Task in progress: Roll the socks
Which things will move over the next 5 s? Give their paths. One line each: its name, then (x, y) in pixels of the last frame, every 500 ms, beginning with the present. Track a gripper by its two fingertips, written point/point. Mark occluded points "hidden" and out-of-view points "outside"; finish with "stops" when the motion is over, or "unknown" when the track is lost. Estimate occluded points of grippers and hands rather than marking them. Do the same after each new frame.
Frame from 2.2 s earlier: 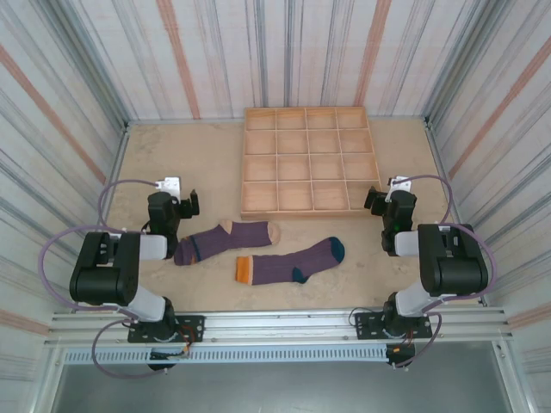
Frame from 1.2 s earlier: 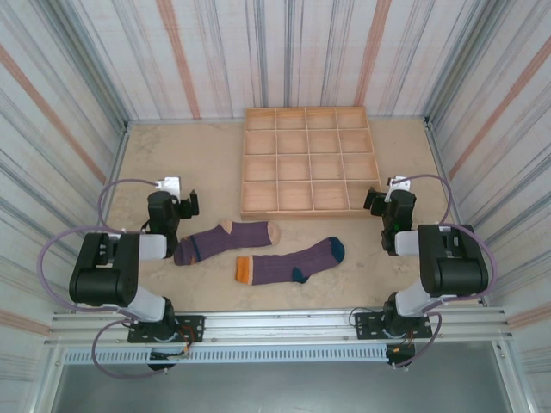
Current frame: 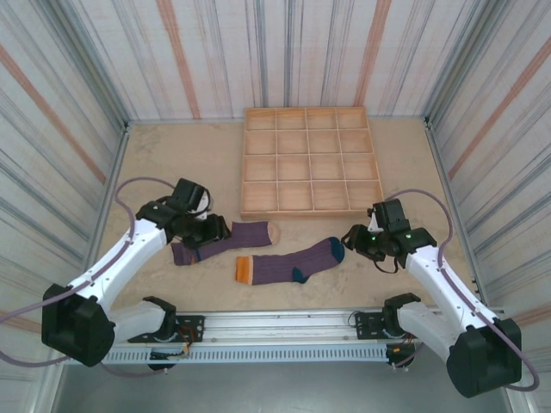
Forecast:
purple sock with orange cuff: (291, 264) (291, 264) (291, 262) (298, 254) (302, 249) (302, 249) (302, 249) (306, 250) (312, 252) (316, 252) (320, 252)
robot's left gripper: (211, 241)/(230, 235) (220, 263)/(238, 256) (222, 266)/(240, 259) (224, 266)/(242, 259) (232, 266)/(249, 258) (242, 259)/(255, 255) (249, 253)/(257, 251) (257, 257)/(258, 257) (267, 261)/(268, 261) (272, 262)/(273, 261) (276, 262)/(277, 262)
robot's right gripper: (342, 240)/(356, 247) (337, 251)/(350, 258) (333, 241)/(340, 246) (340, 230)/(343, 232) (333, 218)/(349, 225) (317, 222)/(342, 226) (310, 232)/(339, 231) (299, 245)/(327, 239) (298, 271)/(312, 264) (277, 284)/(289, 274) (273, 280)/(284, 271)

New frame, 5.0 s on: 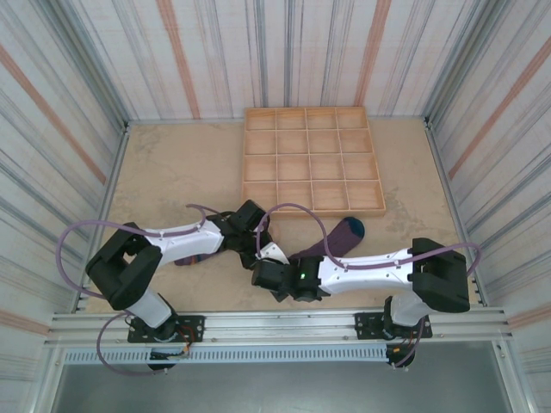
purple sock with orange cuff: (320, 252) (322, 253) (326, 254) (334, 255) (337, 255) (338, 254) (342, 254) (346, 254) (350, 254) stops
robot's left gripper: (276, 262)/(277, 262) (278, 263)/(278, 263) (281, 263)/(282, 262) (291, 264)/(292, 263) (294, 265)/(294, 264) (294, 265)/(295, 264) (286, 267)/(299, 255) (290, 258)/(300, 251) (293, 264)/(303, 259) (302, 269)/(311, 266) (306, 273)/(316, 270)
robot's right gripper: (274, 280)/(285, 271) (279, 286)/(293, 274) (286, 281)/(300, 269) (292, 285)/(304, 276) (294, 283)/(303, 277) (298, 278)/(300, 277) (307, 281)/(308, 281) (320, 275)/(321, 275) (329, 280)/(329, 280) (331, 281)/(331, 281) (328, 276)/(329, 277)

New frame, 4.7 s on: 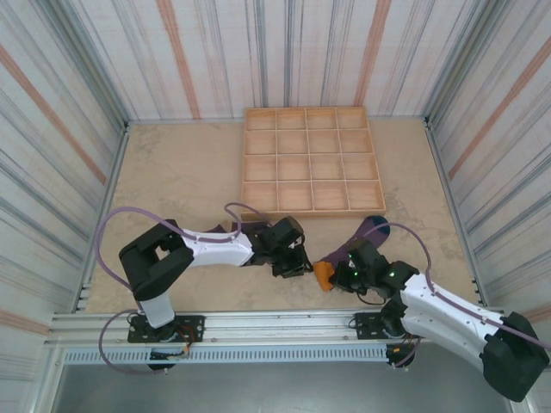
purple sock with orange cuff: (353, 253) (353, 252) (352, 249) (348, 246) (337, 247) (332, 248) (332, 248) (332, 248) (332, 248) (337, 247) (339, 246)
robot's left gripper: (303, 273)/(312, 270) (307, 273)/(317, 269) (309, 267)/(317, 264) (306, 258)/(307, 258) (289, 264)/(291, 264) (292, 267)/(293, 267) (290, 264)/(291, 264) (290, 266)/(291, 265) (280, 268)/(295, 256) (281, 257)/(296, 247) (290, 260)/(304, 254)
robot's right gripper: (331, 280)/(331, 280) (327, 275)/(327, 275) (324, 272)/(324, 273) (316, 263)/(323, 265) (302, 263)/(320, 257) (297, 278)/(311, 265) (296, 280)/(308, 268) (297, 276)/(303, 270) (299, 272)/(300, 270) (305, 271)/(307, 271) (308, 271)/(310, 271)

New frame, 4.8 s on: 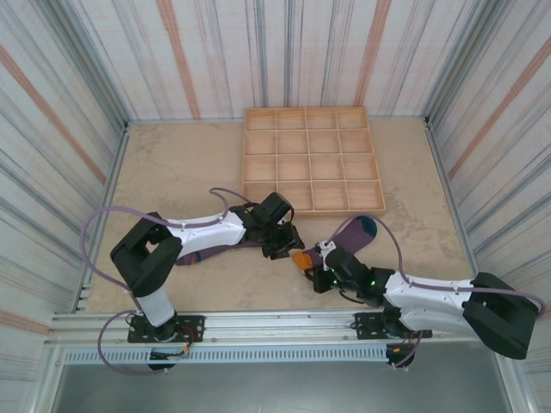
purple sock with orange cuff: (339, 246) (339, 246) (339, 246) (325, 247) (326, 246) (337, 246) (347, 246) (352, 246) stops
robot's left gripper: (290, 255)/(303, 248) (291, 263)/(305, 257) (299, 257)/(299, 257) (274, 266)/(282, 261) (263, 267)/(284, 255) (266, 265)/(286, 255) (281, 261)/(298, 255) (293, 259)/(309, 254) (300, 257)/(314, 253) (308, 256)/(318, 253) (316, 253)/(316, 253)
robot's right gripper: (306, 272)/(308, 271) (309, 272)/(310, 271) (307, 272)/(309, 272) (292, 274)/(294, 274) (296, 271)/(297, 271) (307, 268)/(309, 268) (316, 267)/(317, 268) stops

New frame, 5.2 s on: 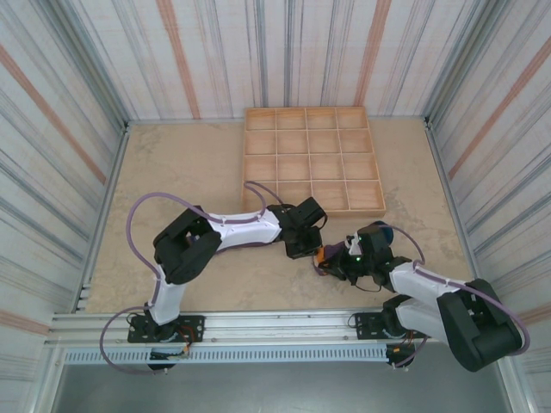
purple sock with orange cuff: (355, 247) (322, 244) (310, 247) (308, 248) (309, 249) (310, 249) (311, 249) (315, 248) (319, 246) (316, 246) (314, 246)
robot's left gripper: (314, 253)/(315, 253) (285, 256)/(285, 256) (274, 263)/(275, 263) (269, 264)/(269, 264) (273, 263)/(273, 262) (274, 262)/(274, 262) (274, 262)/(275, 261) (275, 259)/(278, 258) (270, 253)/(291, 245) (289, 243)/(305, 242) (292, 254)/(303, 255)
robot's right gripper: (320, 266)/(321, 267) (302, 263)/(304, 264) (298, 269)/(303, 272) (294, 266)/(305, 264) (288, 284)/(301, 269) (279, 285)/(289, 269) (279, 279)/(289, 266) (284, 270)/(286, 268) (291, 271)/(293, 269) (288, 275)/(290, 273) (290, 277)/(292, 275)

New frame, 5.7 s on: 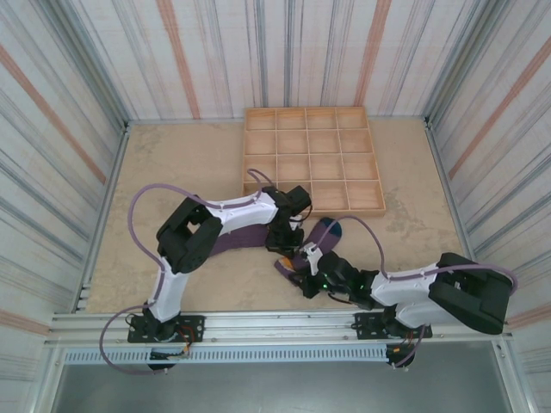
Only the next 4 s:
purple sock with orange cuff: (310, 246) (295, 247) (292, 246) (294, 246) (297, 246) (298, 245) (299, 245) (300, 246) (294, 252)
robot's left gripper: (291, 258)/(291, 258) (269, 258)/(269, 258) (254, 256)/(270, 254) (248, 261)/(270, 256) (262, 270)/(275, 262) (268, 268)/(277, 261) (273, 266)/(280, 261) (276, 266)/(278, 264) (268, 271)/(270, 270)
robot's right gripper: (291, 276)/(293, 275) (285, 273)/(286, 273) (280, 271)/(282, 271) (281, 269)/(283, 270) (283, 268)/(284, 270) (283, 267)/(285, 269) (284, 266)/(285, 267) (288, 263)/(295, 268) (289, 273)/(304, 267)

